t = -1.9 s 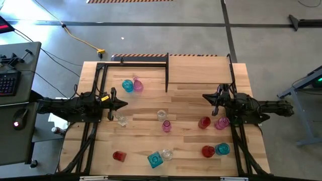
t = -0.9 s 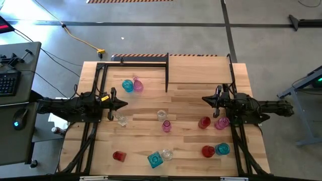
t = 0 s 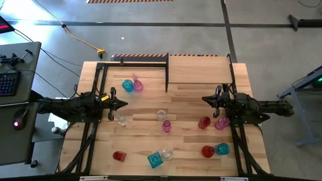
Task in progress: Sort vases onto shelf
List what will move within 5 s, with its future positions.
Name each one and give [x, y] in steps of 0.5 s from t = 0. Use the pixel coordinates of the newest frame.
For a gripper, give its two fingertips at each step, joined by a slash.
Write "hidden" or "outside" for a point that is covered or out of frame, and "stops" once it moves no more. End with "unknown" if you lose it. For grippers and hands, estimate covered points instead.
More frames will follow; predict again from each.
robot's right gripper: [202, 98]/[202, 98] [202, 97]/[202, 97] [203, 94]/[203, 94] [203, 94]/[203, 93] [206, 93]/[207, 88] [206, 95]/[208, 91] [207, 107]/[209, 105] [208, 116]/[212, 114] [207, 118]/[211, 116] stops

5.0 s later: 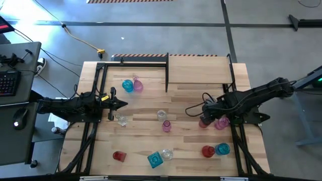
red glass bottle vase: [204, 123] [205, 122] [206, 122] [209, 117] [210, 105] [209, 91] [210, 76] [213, 64] [216, 62] [216, 63] [214, 64]
robot's right gripper: [208, 118]/[211, 117] [210, 118]/[210, 117] [211, 118]/[211, 118] [214, 113]/[214, 113] [217, 102]/[217, 102] [216, 87]/[216, 87] [217, 72]/[217, 72] [217, 59]/[217, 59] [221, 59]/[221, 59] [222, 59]/[222, 59] [219, 60]/[219, 60]

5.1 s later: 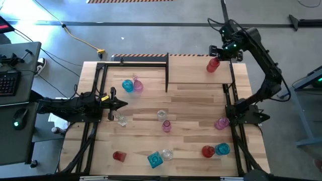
robot's right gripper: [217, 60]/[218, 60] [217, 60]/[217, 60] [216, 58]/[217, 58] [216, 56]/[216, 56] [215, 56]/[215, 56] [214, 56]/[214, 56] [213, 55]/[213, 56] [213, 55]/[213, 56] [212, 55]/[214, 56] [212, 55]/[215, 55] [213, 52]/[216, 52]

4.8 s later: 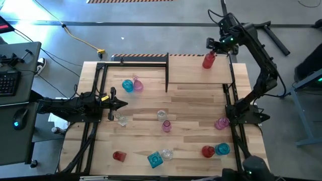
robot's right gripper: [212, 52]/[215, 53] [212, 54]/[216, 55] [200, 66]/[203, 66] [190, 77]/[192, 75] [177, 92]/[179, 90] [169, 108]/[171, 105] [164, 112]/[165, 109] [163, 111]/[164, 108] [162, 112]/[164, 109] stops

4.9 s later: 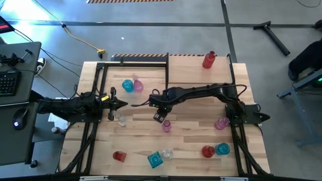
clear glass vase: [162, 116] [162, 116] [162, 116] [161, 114] [165, 106] [171, 96] [179, 84] [184, 74] [190, 61] [194, 57] [193, 58]
robot's right gripper: [161, 114]/[163, 111] [162, 113]/[163, 111] [162, 113]/[162, 113] [162, 111]/[162, 111] [165, 104]/[166, 104] [174, 92]/[174, 92] [183, 80]/[183, 80] [188, 70]/[188, 70] [195, 57]/[195, 57] [198, 54]/[198, 54] [197, 55]/[197, 55]

